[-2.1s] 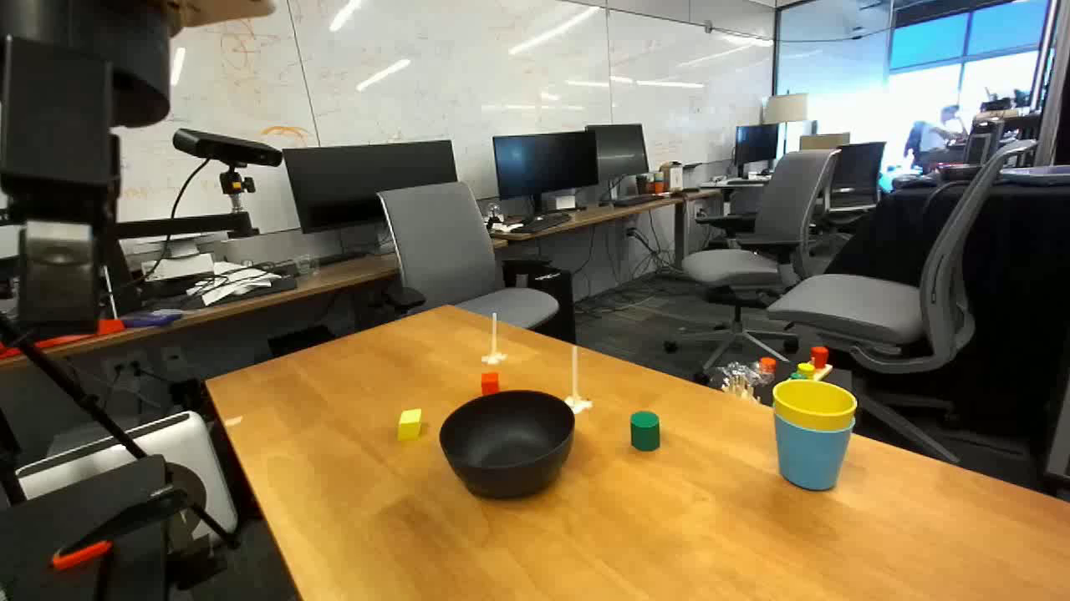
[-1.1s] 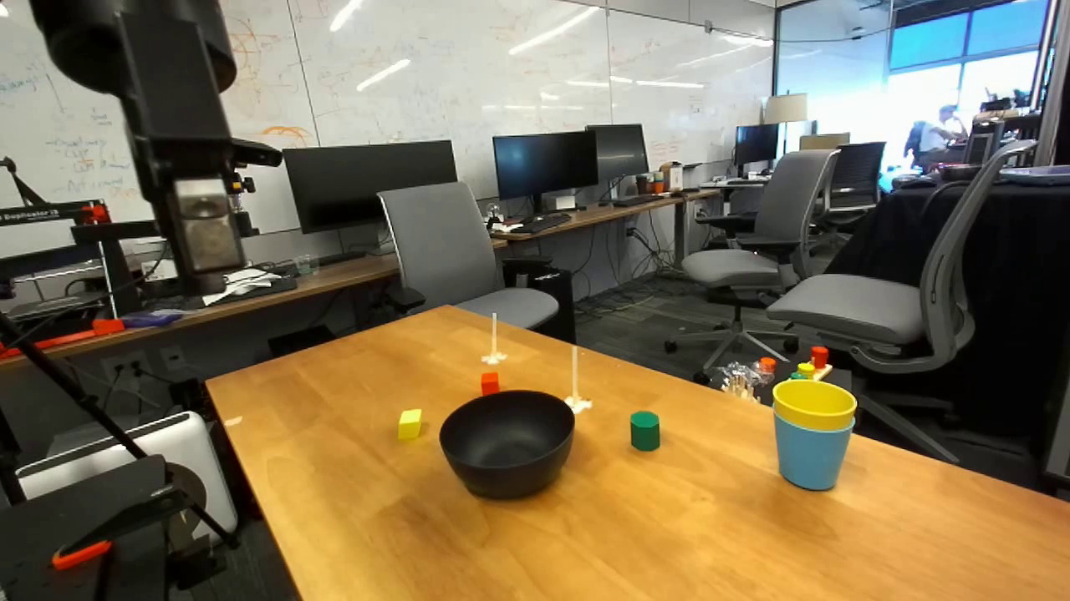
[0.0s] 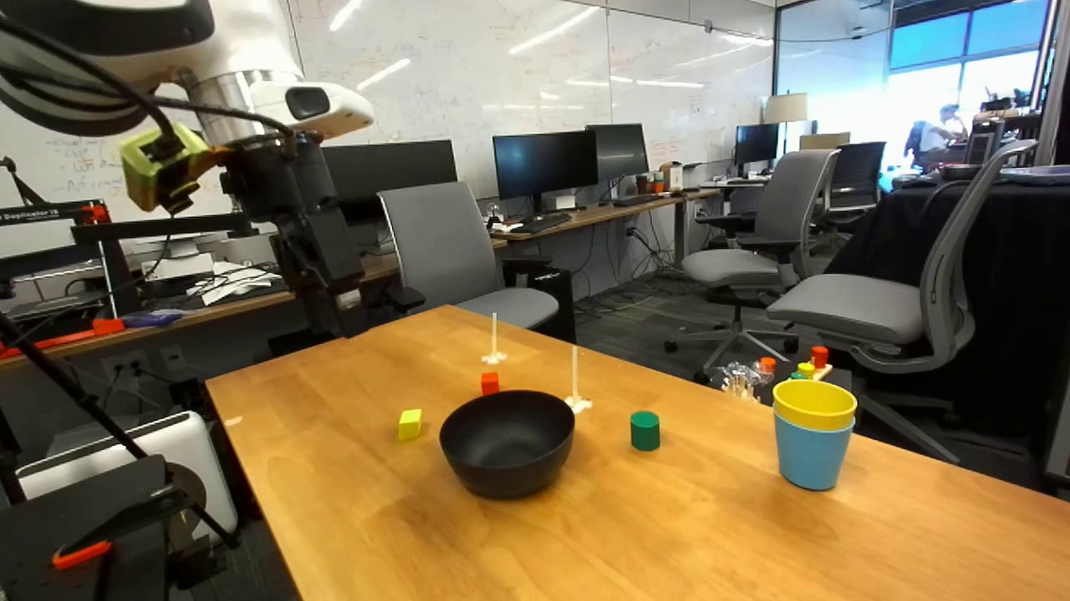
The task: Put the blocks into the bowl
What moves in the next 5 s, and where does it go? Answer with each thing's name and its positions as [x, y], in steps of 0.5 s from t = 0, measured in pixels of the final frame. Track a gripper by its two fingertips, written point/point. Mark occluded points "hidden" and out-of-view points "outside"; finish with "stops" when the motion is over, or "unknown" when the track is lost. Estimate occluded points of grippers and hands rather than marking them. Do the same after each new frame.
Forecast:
gripper: [358, 333]/[328, 331] [365, 368]/[340, 353] [354, 402]/[347, 372] [337, 416]/[346, 379] [342, 412]/[356, 373] [344, 414]/[358, 376] [376, 382]/[381, 349] [392, 387]/[392, 356] [390, 416]/[389, 385] [402, 435]/[401, 403] [409, 449]/[408, 416]

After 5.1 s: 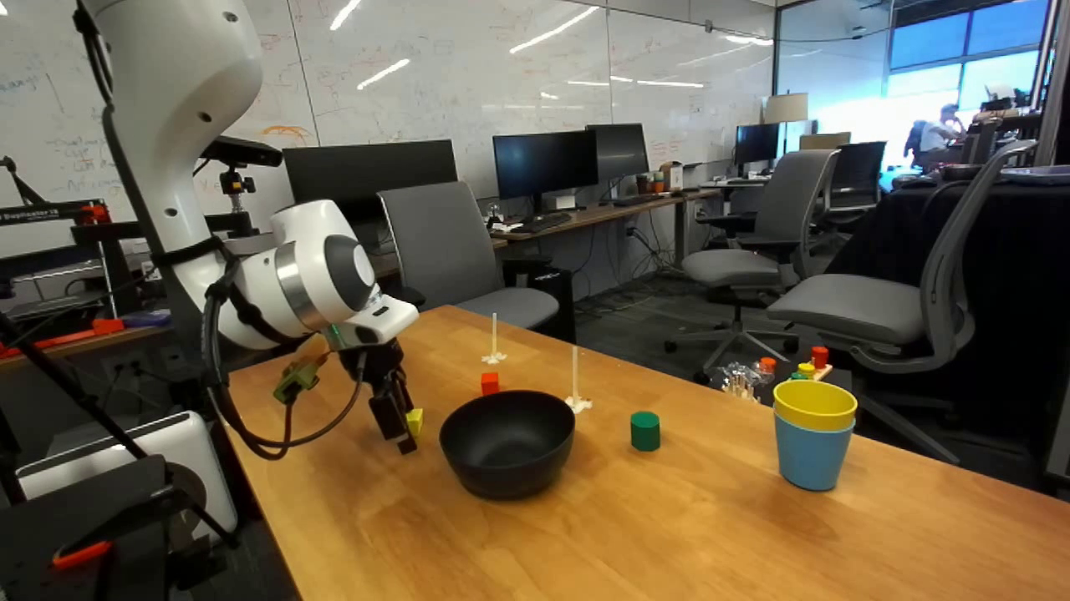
yellow block: [410, 424] [413, 422] [417, 423] [418, 424] [418, 424] [417, 425] [420, 419] [431, 398] [471, 340] [485, 359] [495, 389]
gripper: [410, 449]/[409, 416] [404, 444]/[403, 410] [397, 435]/[396, 400] [417, 429]/[416, 393] [426, 431]/[425, 402] [425, 430]/[425, 413] [428, 428]/[428, 416] [443, 404]/[443, 391] [480, 341]/[479, 331] [523, 344]/[522, 336] [519, 390]/[519, 380]

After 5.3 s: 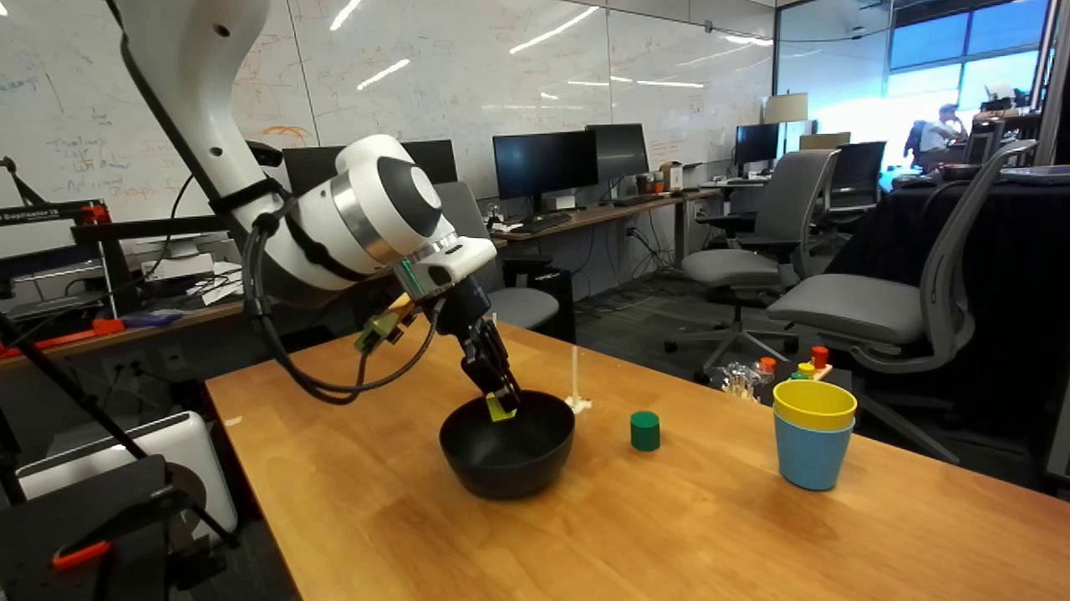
yellow block: [500, 406] [495, 426] [499, 445] [501, 449] [498, 442] stops
gripper: [514, 407]/[514, 396] [507, 431]/[508, 419] [505, 439]/[507, 416] [498, 441]/[504, 406] [474, 415]/[482, 381] [460, 368]/[464, 339] [440, 384]/[440, 362] [440, 386]/[440, 364] [439, 382]/[437, 361] [462, 362]/[459, 340] [483, 385]/[482, 362]

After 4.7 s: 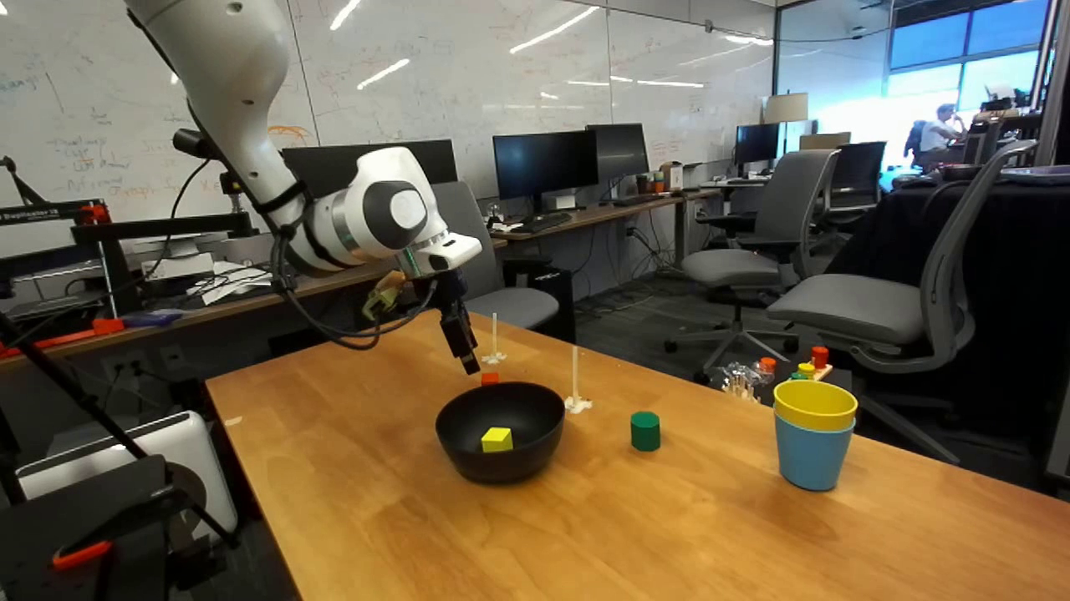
red block: [490, 384] [490, 384] [491, 376] [495, 358] [512, 341] [541, 327] [533, 359] [516, 387] [516, 401] [516, 414] [517, 427]
gripper: [475, 371]/[473, 349] [487, 390]/[487, 366] [495, 391]/[496, 377] [499, 380]/[499, 371] [512, 332]/[510, 325] [556, 331]/[547, 328] [548, 370]/[534, 367] [532, 397]/[517, 393] [518, 430]/[504, 426] [525, 430]/[494, 420] [528, 397]/[495, 386]

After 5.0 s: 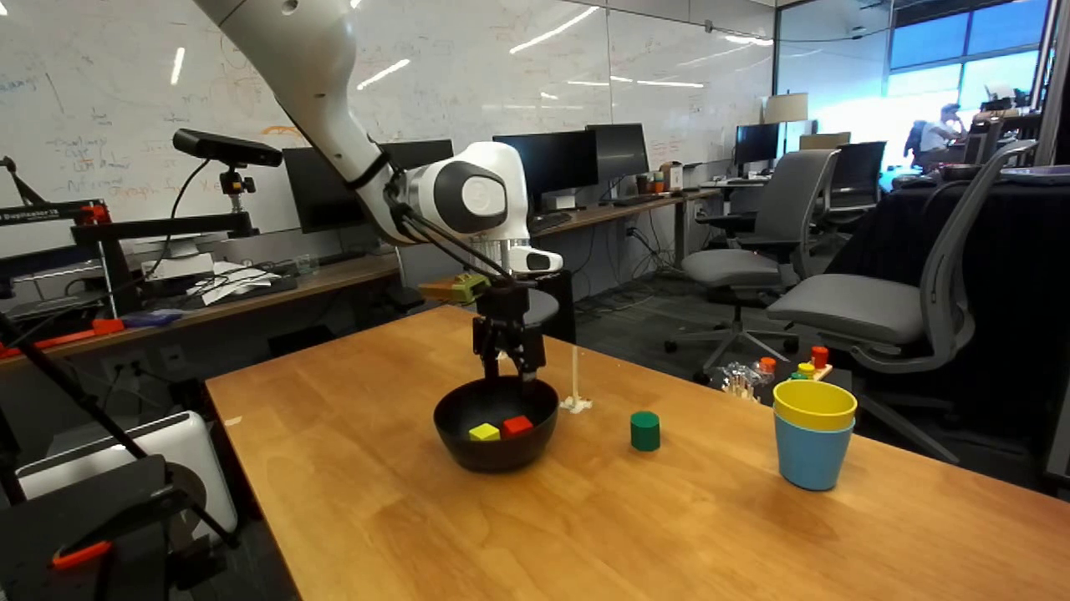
gripper: [528, 397]/[495, 386] [549, 343]/[518, 332] [600, 332]/[575, 318] [645, 354]/[632, 331] [673, 370]/[669, 346] [658, 378]/[659, 360] [652, 406]/[656, 385] [640, 431]/[644, 408] [642, 433]/[646, 410] [652, 453]/[655, 432] [651, 443]/[653, 431]

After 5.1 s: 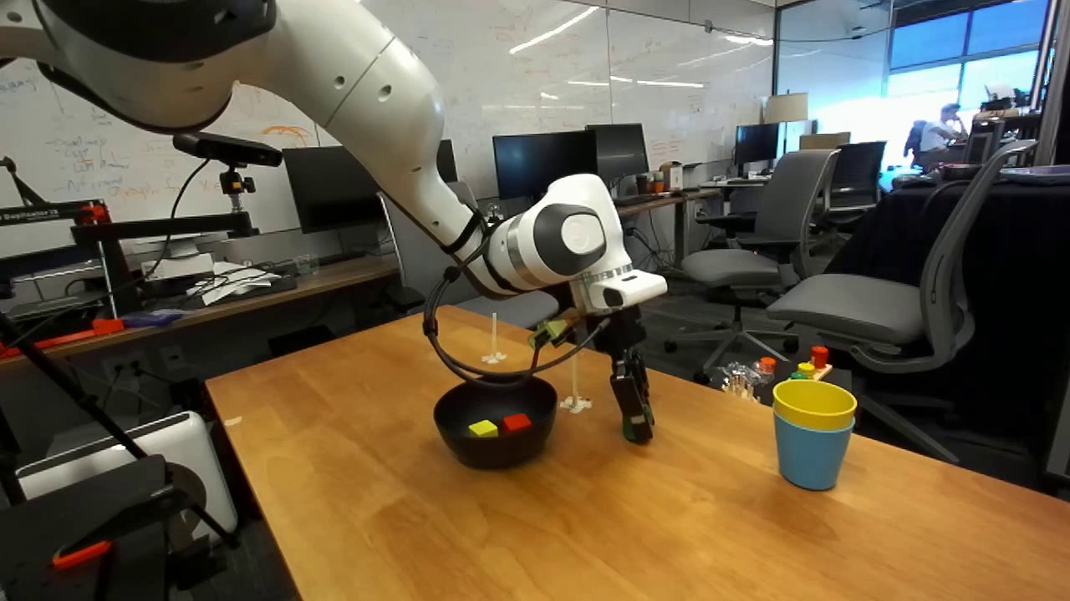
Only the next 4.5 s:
yellow block: [483, 431] [483, 431] [483, 431] [483, 431] [483, 431] [485, 430] [493, 422] [495, 413] stops
green cylinder block: [637, 424] [624, 370] [587, 314] [519, 328] [479, 403] [473, 416] stops
gripper: [648, 439]/[650, 427] [639, 386]/[639, 376] [601, 322]/[596, 315] [531, 341]/[523, 335] [493, 427]/[483, 418] [492, 431]/[479, 421] [495, 431]/[471, 410] [497, 397]/[475, 377] [496, 348]/[470, 332] [469, 321]/[433, 310]

